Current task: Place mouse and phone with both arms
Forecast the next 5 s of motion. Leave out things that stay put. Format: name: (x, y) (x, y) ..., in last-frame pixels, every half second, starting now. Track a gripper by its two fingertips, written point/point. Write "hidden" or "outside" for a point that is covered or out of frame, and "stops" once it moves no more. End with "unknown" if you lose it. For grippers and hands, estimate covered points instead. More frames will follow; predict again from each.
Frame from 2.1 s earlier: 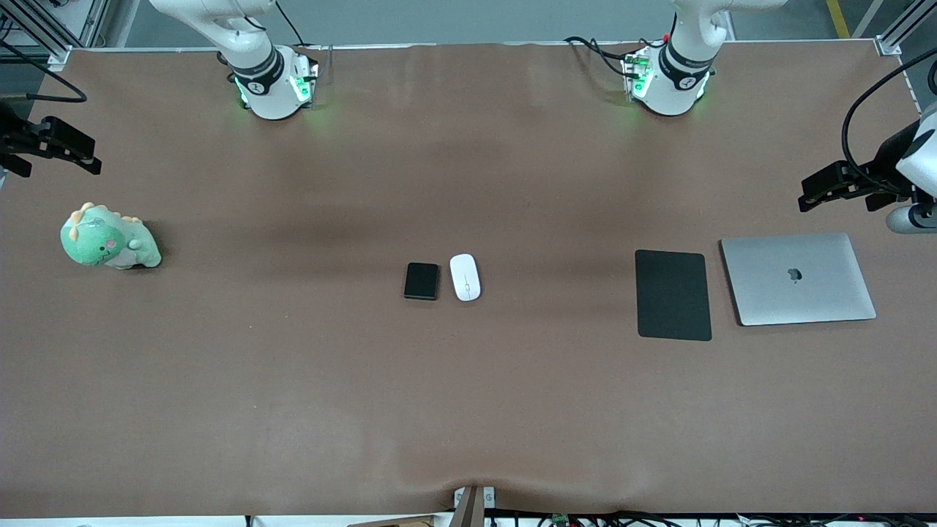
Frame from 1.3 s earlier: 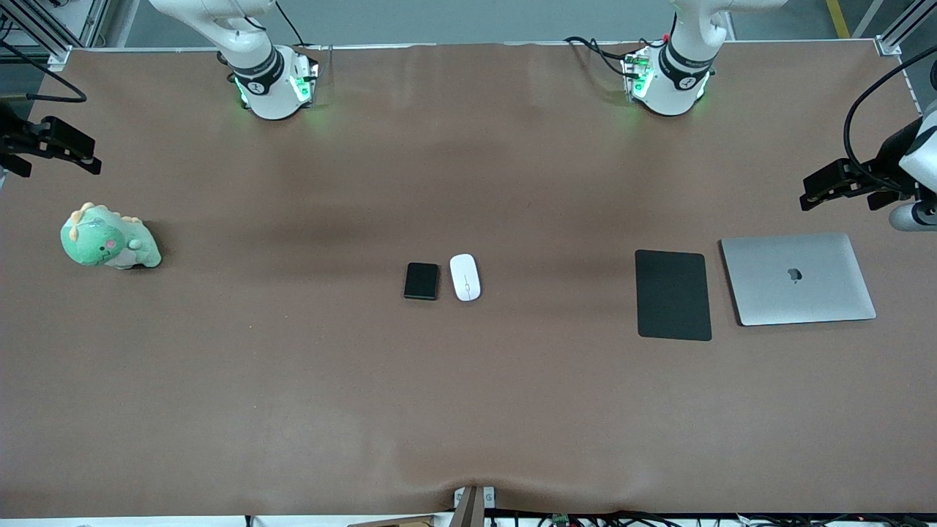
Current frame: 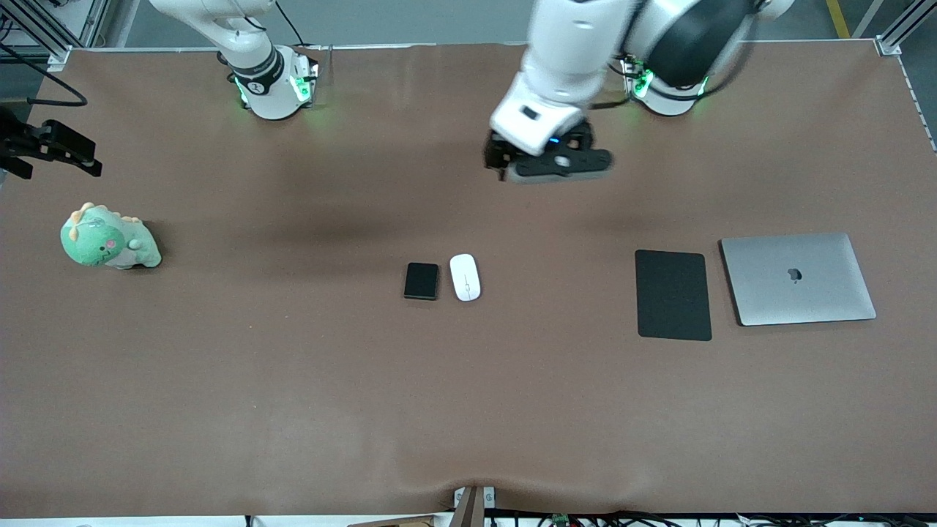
white computer mouse: (464, 277) (464, 277) (464, 277) (464, 277) (464, 277) hidden hidden (495, 228) (648, 224) (753, 220) (741, 237)
robot's left gripper: (505, 177)/(559, 173) (437, 183)/(485, 181) (442, 243)/(483, 240) (451, 267)/(489, 264) (447, 279)/(484, 272) (453, 282)/(483, 276) (453, 281)/(478, 275) (472, 233)/(502, 226) (633, 233)/(667, 228) (741, 226)/(773, 223) (725, 241)/(755, 241)
robot's right gripper: (34, 174)/(98, 171) (50, 188)/(111, 185) (58, 193)/(118, 189) (84, 210)/(141, 206) (108, 217)/(161, 212) (146, 233)/(194, 228) (191, 239)/(236, 238) (259, 252)/(304, 254) (309, 267)/(353, 272) (355, 281)/(396, 283) (383, 289)/(422, 290)

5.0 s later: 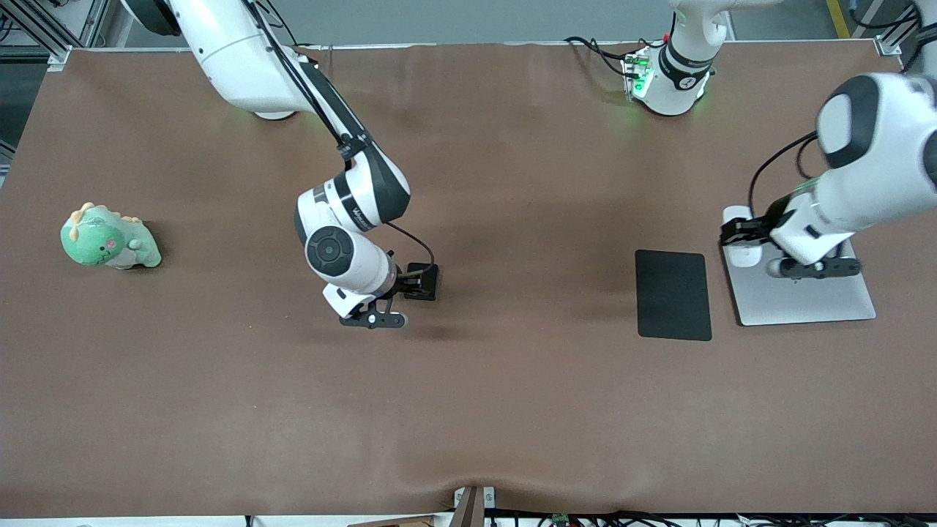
white computer mouse: (741, 237) (714, 261) (688, 284) (680, 295) stops
small black phone: (422, 281) (422, 281) (422, 281) (422, 281) (396, 284) (334, 285) (278, 276) (255, 268) (240, 261) (224, 253) (224, 253)
robot's left gripper: (725, 242)/(754, 241) (688, 269)/(714, 270) (671, 289)/(695, 290) (671, 305)/(709, 307) (724, 277)/(770, 279) (769, 210)/(826, 214) (788, 188)/(847, 191) (788, 189)/(847, 191) (792, 194)/(852, 196) (798, 193)/(860, 198) (801, 193)/(863, 198)
robot's right gripper: (383, 289)/(422, 290) (401, 288)/(438, 289) (401, 286)/(438, 288) (407, 284)/(438, 286) (385, 287)/(415, 291) (322, 287)/(354, 291) (258, 280)/(290, 283) (223, 266)/(255, 269) (206, 261)/(236, 262) stops

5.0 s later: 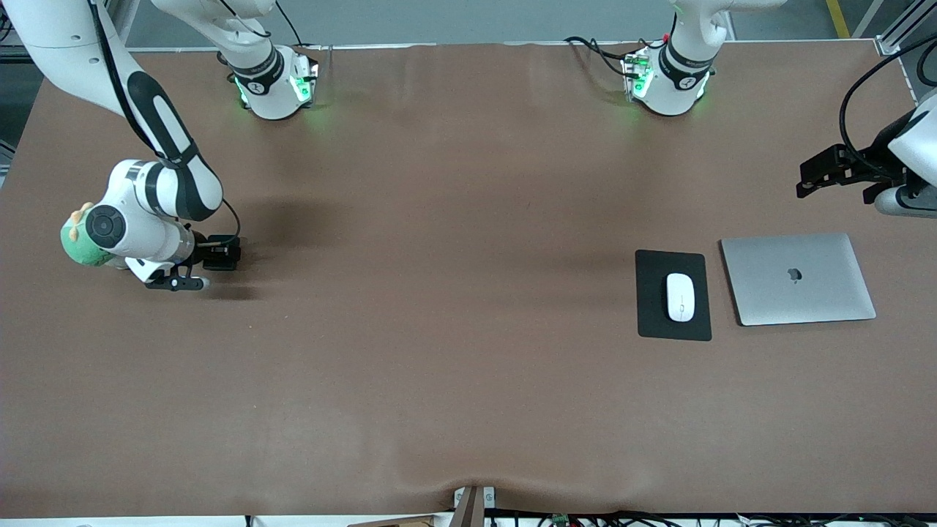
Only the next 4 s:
robot's right gripper: (205, 256)/(236, 256) (196, 263)/(232, 263) (170, 281)/(209, 280) (163, 278)/(204, 274) (118, 268)/(165, 262) (76, 250)/(130, 243) (41, 219)/(102, 211) (11, 156)/(79, 145) (32, 138)/(98, 127)

